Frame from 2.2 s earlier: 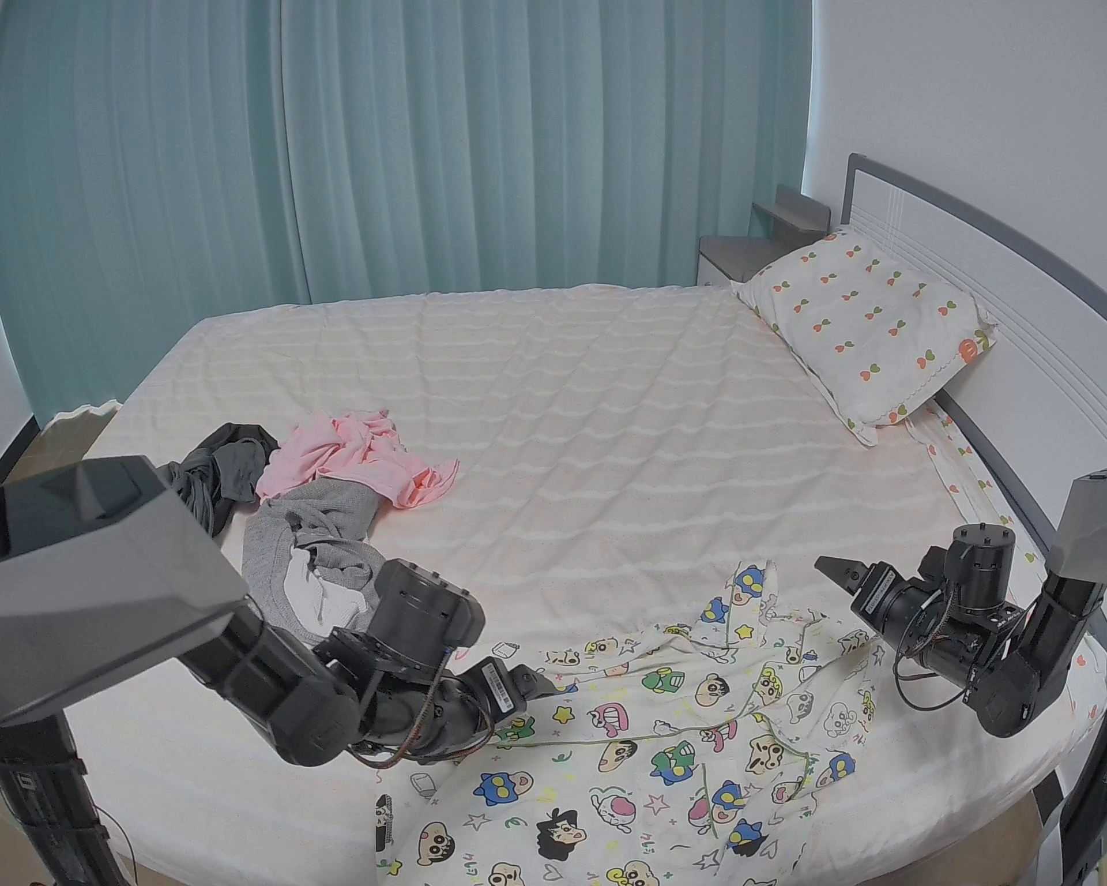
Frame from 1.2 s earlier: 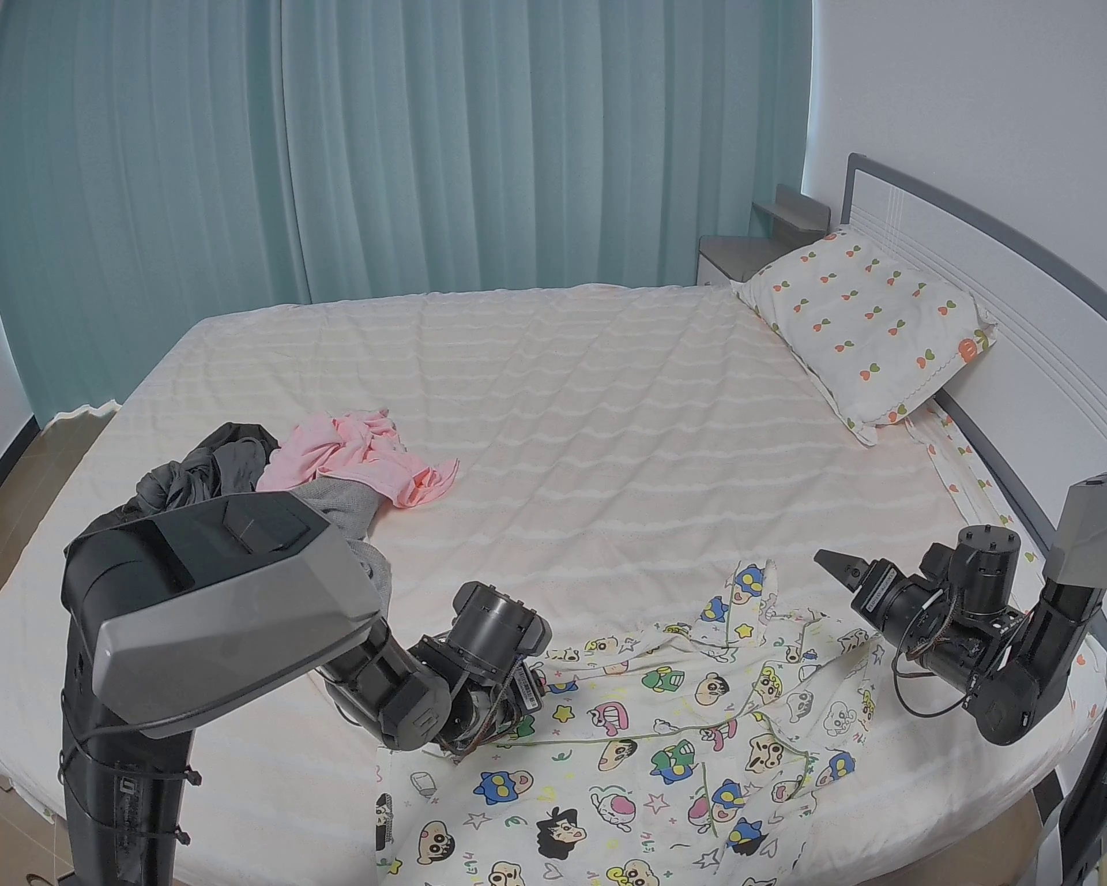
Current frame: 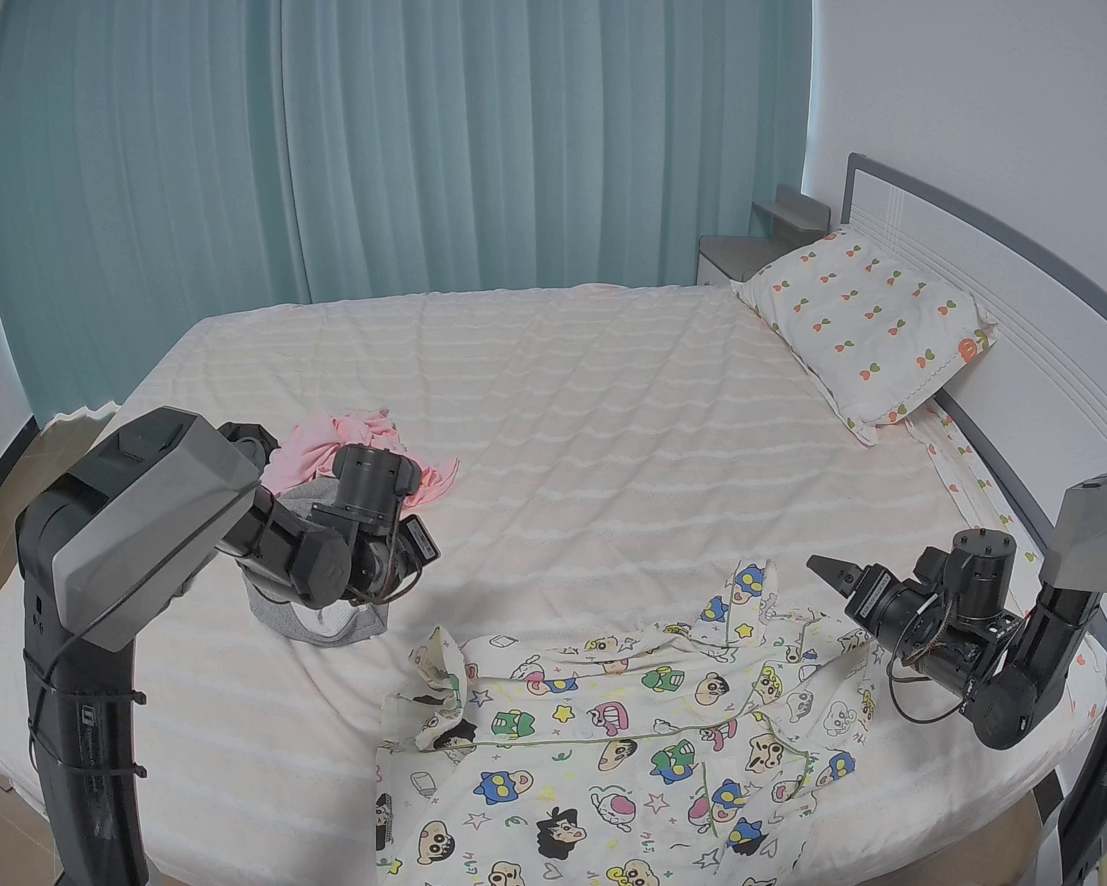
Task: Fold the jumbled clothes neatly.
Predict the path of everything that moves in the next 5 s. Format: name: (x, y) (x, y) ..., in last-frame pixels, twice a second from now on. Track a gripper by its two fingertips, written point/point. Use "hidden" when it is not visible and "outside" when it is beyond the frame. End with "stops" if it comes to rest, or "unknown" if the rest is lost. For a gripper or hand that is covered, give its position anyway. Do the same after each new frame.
robot's left gripper: (397, 558)/(399, 557) (422, 609)/(464, 578) (438, 697)/(522, 663) (443, 702)/(521, 675) (438, 663)/(441, 662) (397, 588)/(399, 586) (392, 602)/(394, 600) (358, 646)/(417, 604) (366, 652)/(412, 586) (394, 658)/(431, 586) (400, 675)/(436, 605)
robot's right gripper: (813, 561)/(857, 601) (811, 566)/(856, 605) (810, 568)/(855, 606) (810, 568)/(855, 607) (810, 568)/(855, 607) (809, 569)/(854, 608) (808, 572)/(853, 611) (815, 571)/(859, 610) (796, 550)/(841, 591) (752, 558)/(800, 595) (731, 580)/(784, 609)

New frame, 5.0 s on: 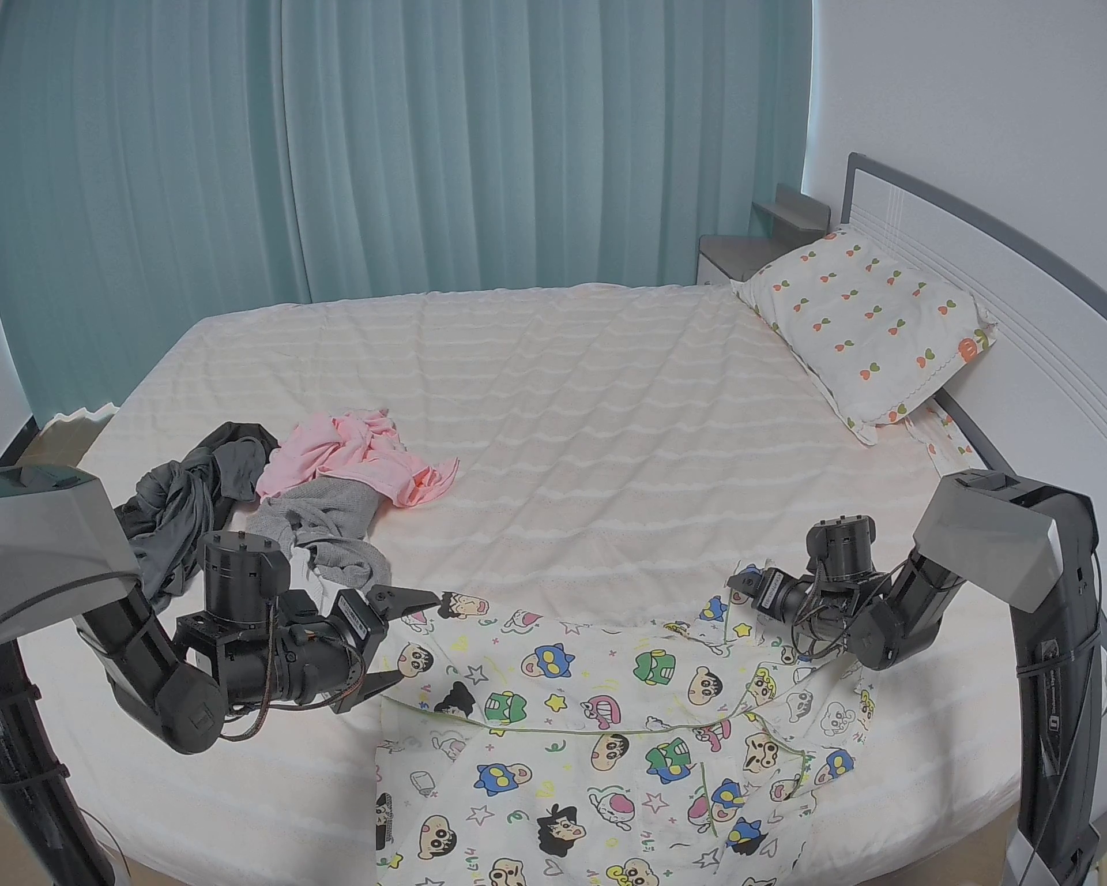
robot's right gripper: (731, 580)/(784, 609) (719, 593)/(771, 613) (748, 600)/(751, 601) (745, 514)/(748, 515) (735, 478)/(743, 483) (726, 478)/(781, 506) (737, 524)/(789, 551) (751, 554)/(778, 568) (770, 537)/(772, 539) (784, 513)/(790, 518) (782, 531)/(830, 567)

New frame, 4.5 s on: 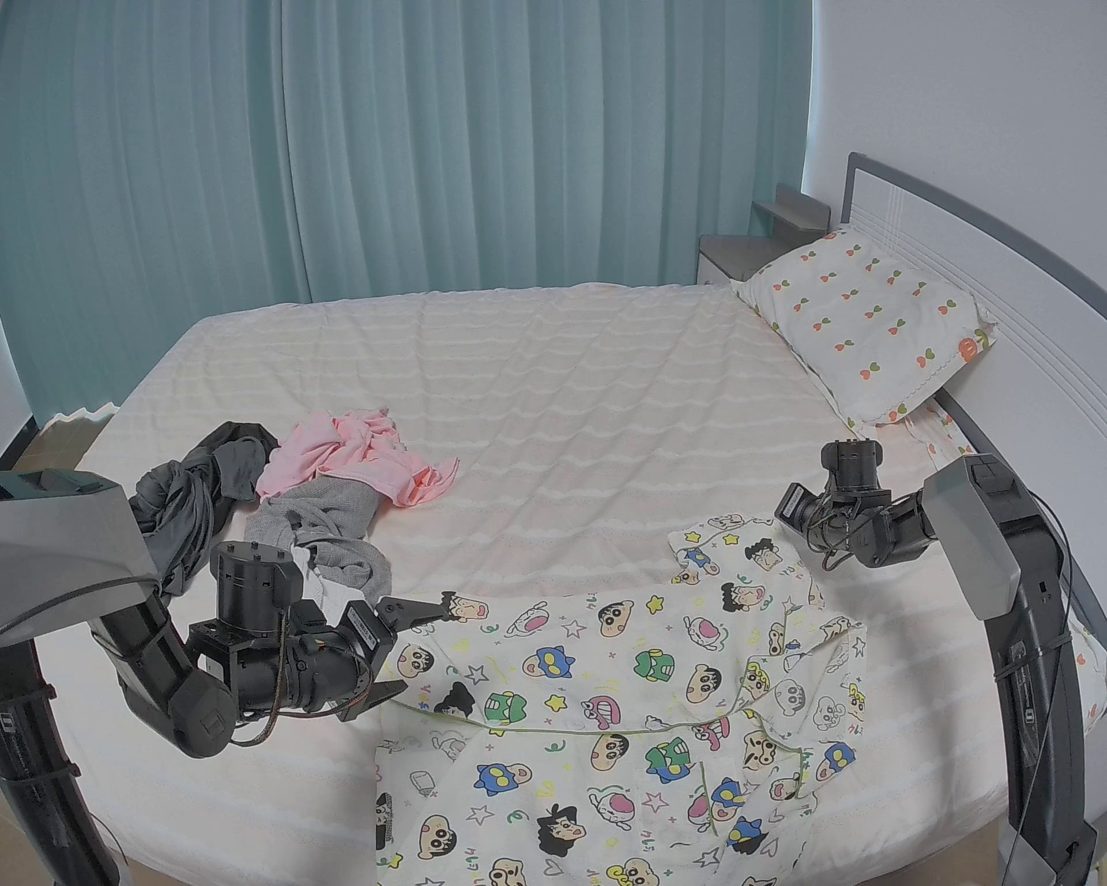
white cartoon-print pajama shirt: (612, 732) (612, 732) (612, 726) (612, 698) (609, 666) (607, 647) (607, 647) (607, 647) (611, 646) (615, 644) (619, 642)
robot's left gripper: (404, 684)/(442, 616) (404, 682)/(440, 615) (405, 688)/(441, 621) (414, 702)/(452, 637) stops
robot's right gripper: (784, 513)/(790, 518) (782, 531)/(830, 567) (794, 561)/(841, 604) (798, 626)/(842, 663) (787, 652)/(833, 687) (811, 602)/(850, 642) (809, 565)/(847, 607) (808, 572)/(849, 608) (821, 589)/(829, 596) (849, 582)/(851, 583) (884, 565)/(885, 567)

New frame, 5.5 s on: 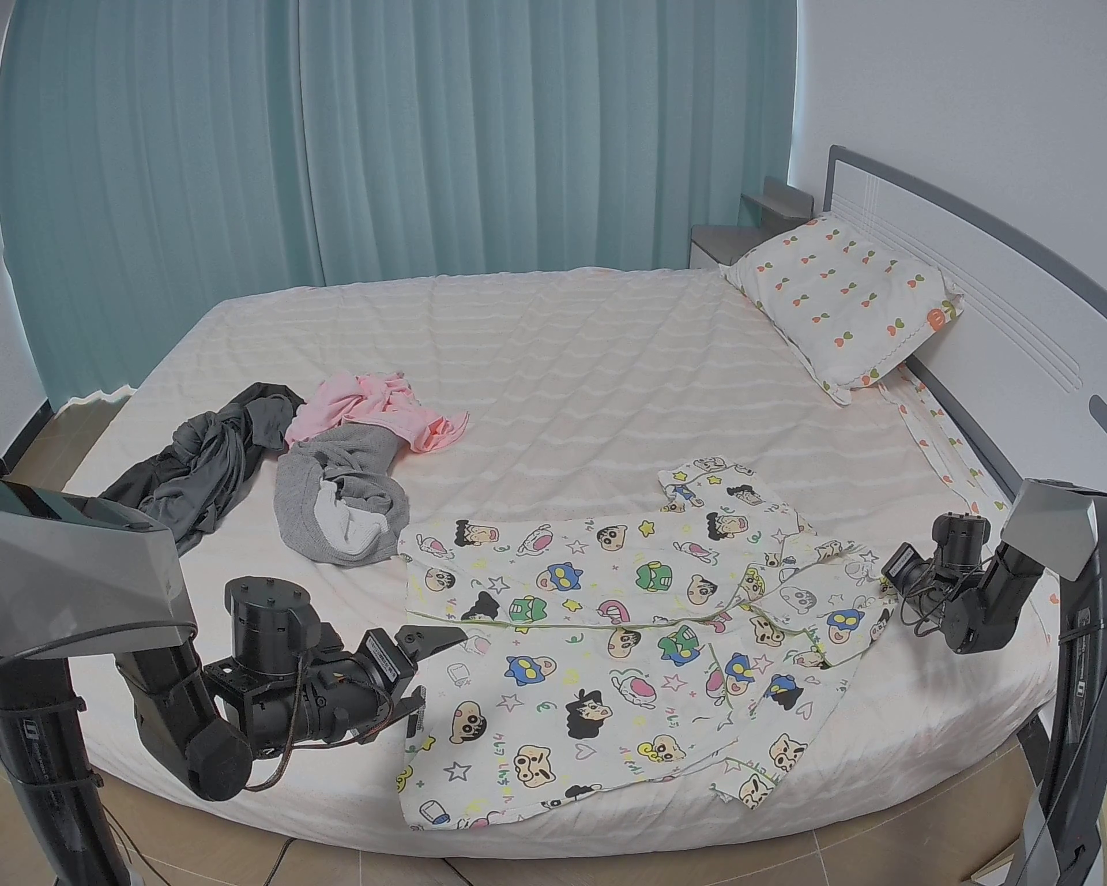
white cartoon-print pajama shirt: (631, 640) (630, 640) (630, 640) (628, 632) (626, 623) stops
robot's left gripper: (421, 699)/(461, 638) (415, 693)/(458, 634) (419, 701)/(465, 644) (420, 702)/(466, 645) (421, 702)/(466, 645) (421, 702)/(466, 645) (421, 701)/(467, 645) (421, 701)/(466, 645) (421, 700)/(466, 643) (406, 695)/(457, 645) (408, 760)/(484, 731)
robot's right gripper: (894, 569)/(896, 571) (881, 551)/(920, 590) (824, 600)/(874, 631) (786, 678)/(843, 687) (751, 714)/(811, 711) (750, 705)/(809, 702) (788, 709)/(791, 709) (836, 697)/(839, 697) (837, 703)/(859, 703) (797, 670)/(851, 688) (774, 675)/(828, 690)

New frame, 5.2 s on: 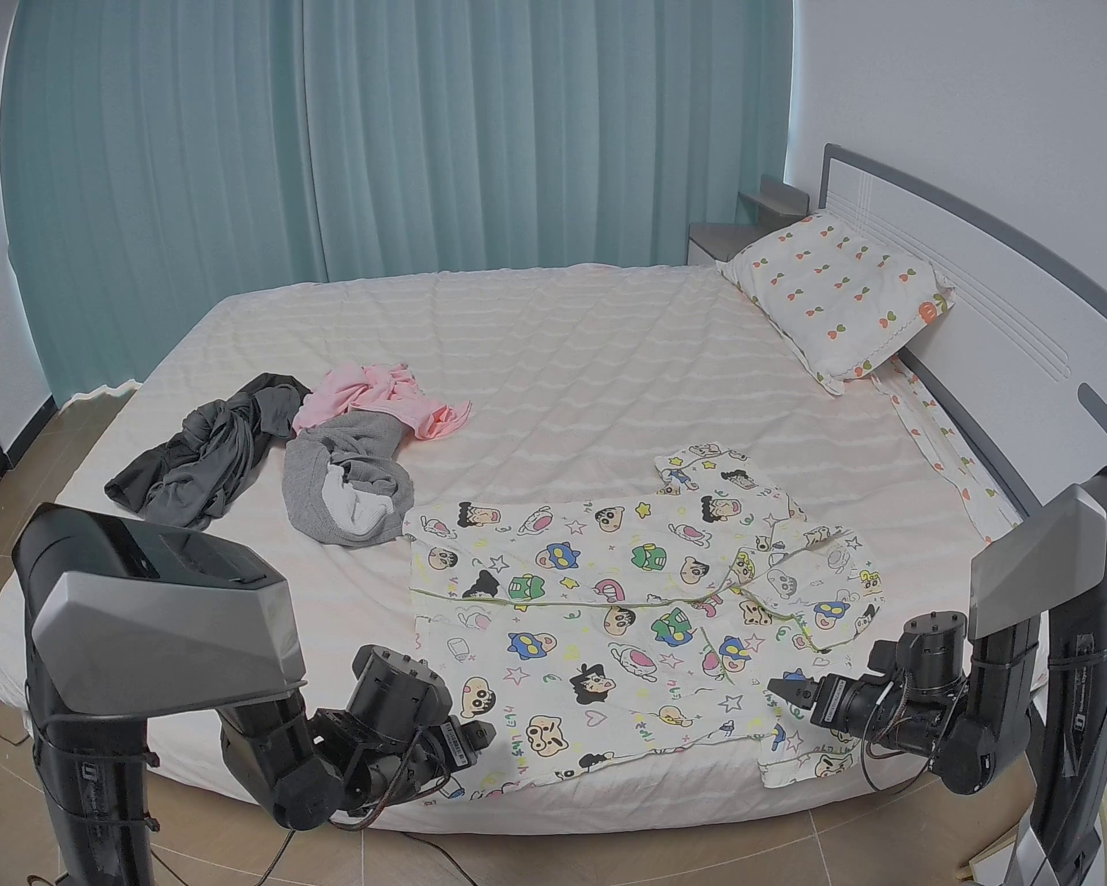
robot's left gripper: (408, 758)/(487, 732) (409, 764)/(492, 750) (416, 751)/(499, 736) (434, 712)/(514, 689) (427, 683)/(501, 654) (423, 705)/(496, 668) (410, 682)/(477, 639) (395, 693)/(470, 663) (417, 696)/(498, 674) (431, 683)/(511, 662) (453, 682)/(530, 675)

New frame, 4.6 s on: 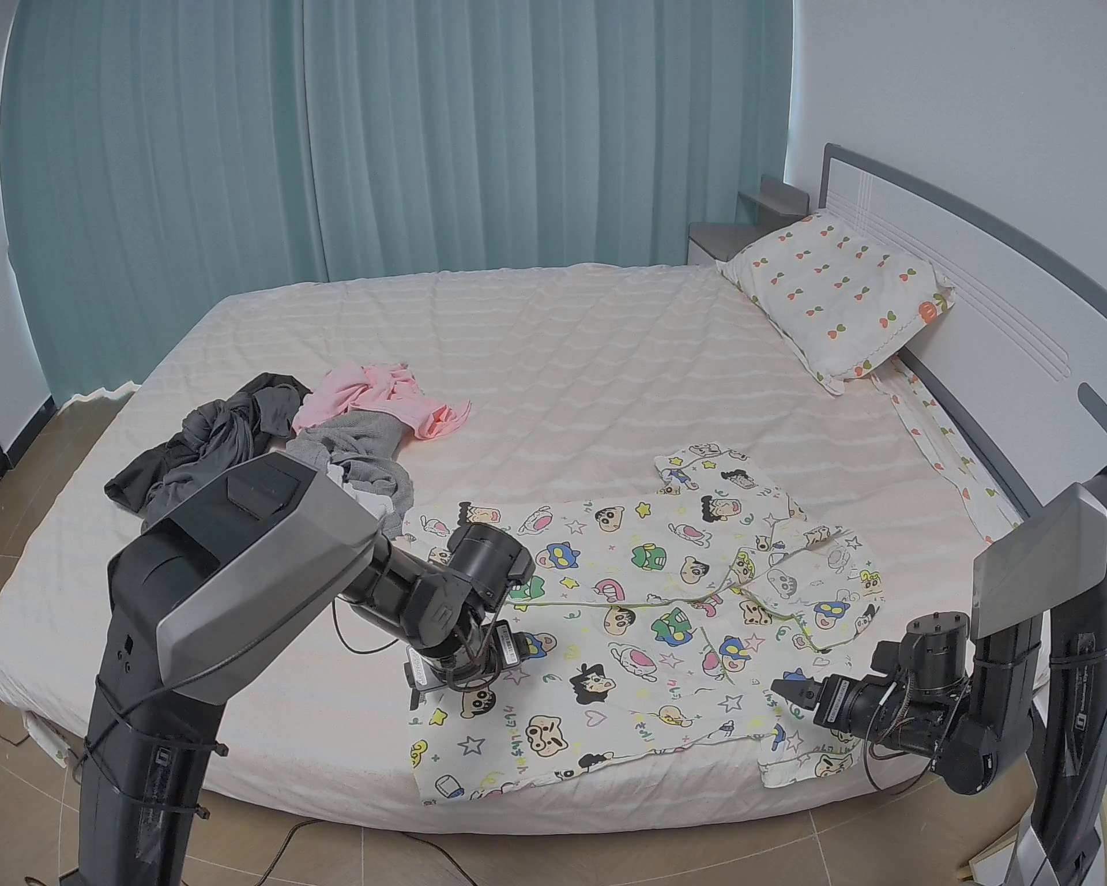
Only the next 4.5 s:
robot's left gripper: (439, 682)/(518, 661) (455, 687)/(533, 679) (515, 699)/(595, 682) (548, 701)/(626, 678) (573, 687)/(642, 643) (591, 656)/(654, 608) (561, 679)/(632, 647) (535, 664)/(608, 634) (466, 664)/(531, 614) (430, 651)/(510, 645)

